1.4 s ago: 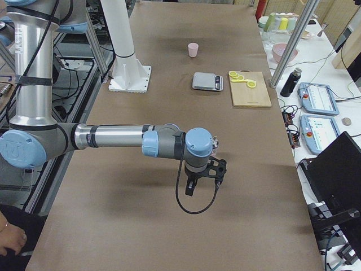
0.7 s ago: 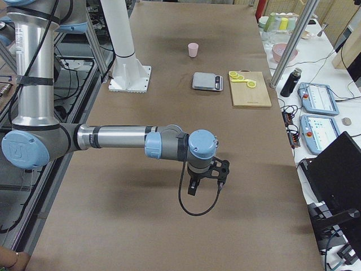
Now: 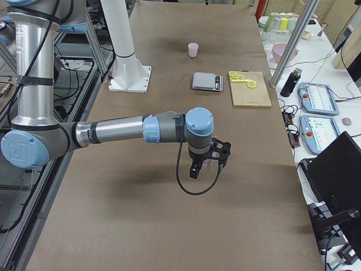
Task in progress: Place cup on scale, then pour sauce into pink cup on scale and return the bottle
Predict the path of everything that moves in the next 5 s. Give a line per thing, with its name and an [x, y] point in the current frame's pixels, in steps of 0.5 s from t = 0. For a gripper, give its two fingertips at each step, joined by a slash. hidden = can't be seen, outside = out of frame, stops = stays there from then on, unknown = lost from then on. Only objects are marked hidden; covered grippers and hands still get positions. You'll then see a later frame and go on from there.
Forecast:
robot's left gripper: [204, 3]/[205, 7] [202, 13]/[205, 17] [202, 22]/[205, 27] [197, 28]/[201, 34] [194, 34]/[197, 40] [191, 38]/[194, 43] [190, 41]/[193, 46] [188, 43]/[190, 48] [187, 46]/[189, 50] stops
robot's right gripper: [203, 155]/[196, 174] [201, 134]/[195, 150] [197, 131]/[192, 146] [191, 136]/[188, 152] [202, 142]/[200, 158] [202, 137]/[200, 153] [201, 135]/[199, 151] [200, 134]/[198, 151] [200, 137]/[200, 151] [201, 145]/[202, 160] [204, 142]/[206, 155]

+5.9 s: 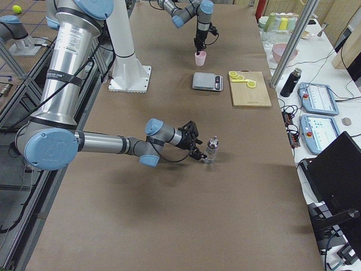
pink cup: [200, 58] [206, 63] [210, 67] [210, 71] [208, 72] [205, 74] stops
robot's left gripper: [196, 56]/[197, 56] [202, 62]/[202, 62] [205, 66]/[206, 66] [204, 70]/[205, 70] [200, 73]/[200, 73] [200, 73]/[200, 73] [198, 71]/[201, 73] [196, 59]/[203, 65] [198, 41]/[202, 47] [206, 24]/[207, 31] [210, 10]/[210, 16]
robot's right gripper: [202, 144]/[206, 157] [204, 144]/[208, 157] [205, 144]/[209, 157] [205, 146]/[210, 159] [209, 144]/[214, 158] [213, 144]/[217, 158] stops

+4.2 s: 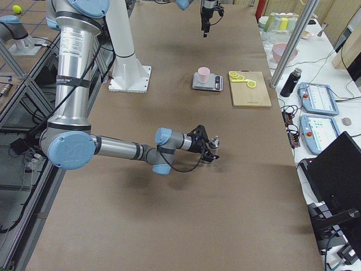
clear glass sauce bottle: [212, 151] [211, 151] [211, 151] [211, 150] [211, 149] [219, 129] [232, 111] [232, 100] [228, 89] [224, 82] [219, 82]
robot's left gripper: [201, 33]/[203, 39] [209, 18]/[209, 24] [210, 4]/[209, 11] outside outside outside/[195, 2] outside/[194, 4] outside/[194, 3] outside/[196, 1] stops
robot's right gripper: [214, 144]/[219, 157] [213, 144]/[218, 157] [212, 143]/[217, 156] [211, 146]/[215, 157] [211, 144]/[215, 154] [219, 125]/[223, 134] [230, 109]/[234, 116] [240, 96]/[244, 102] [233, 86]/[237, 87] [223, 83]/[228, 81] [217, 84]/[222, 80]

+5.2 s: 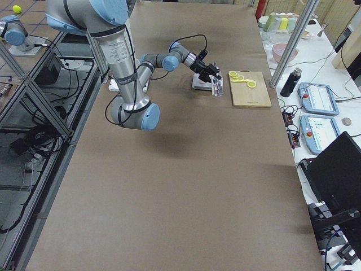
clear glass sauce bottle: [217, 82] [214, 83] [211, 84] [209, 84] [210, 83] [211, 83] [212, 82] [213, 81] [215, 88] [217, 97] [217, 112]
robot's right gripper: [216, 85]/[221, 80] [212, 87]/[217, 81] [209, 87]/[214, 81] [208, 87]/[213, 80] [209, 86]/[213, 79] [210, 85]/[215, 77] [210, 85]/[215, 77] [212, 82]/[217, 77] [215, 82]/[220, 80] [216, 99]/[220, 101] [216, 117]/[219, 124]

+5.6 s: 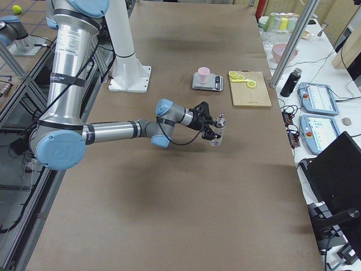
clear glass sauce bottle: [218, 132] [218, 139] [218, 143] [218, 145] stops
robot's right gripper: [219, 127]/[220, 137] [219, 135]/[220, 145] [220, 139]/[221, 149] [219, 142]/[220, 152] [220, 142]/[221, 152] [220, 142]/[222, 152] [220, 143]/[222, 153] [221, 140]/[223, 152] [221, 137]/[223, 152] [219, 137]/[221, 152] [212, 133]/[213, 148]

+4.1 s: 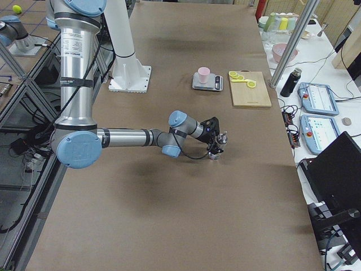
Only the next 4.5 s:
robot's right gripper: [221, 138]/[223, 152] [218, 137]/[220, 151] [210, 134]/[211, 148] [198, 132]/[199, 147] [200, 121]/[199, 137] [216, 119]/[214, 135] [225, 142]/[221, 162] [219, 163]/[214, 183] [221, 156]/[217, 175] [214, 160]/[210, 178]

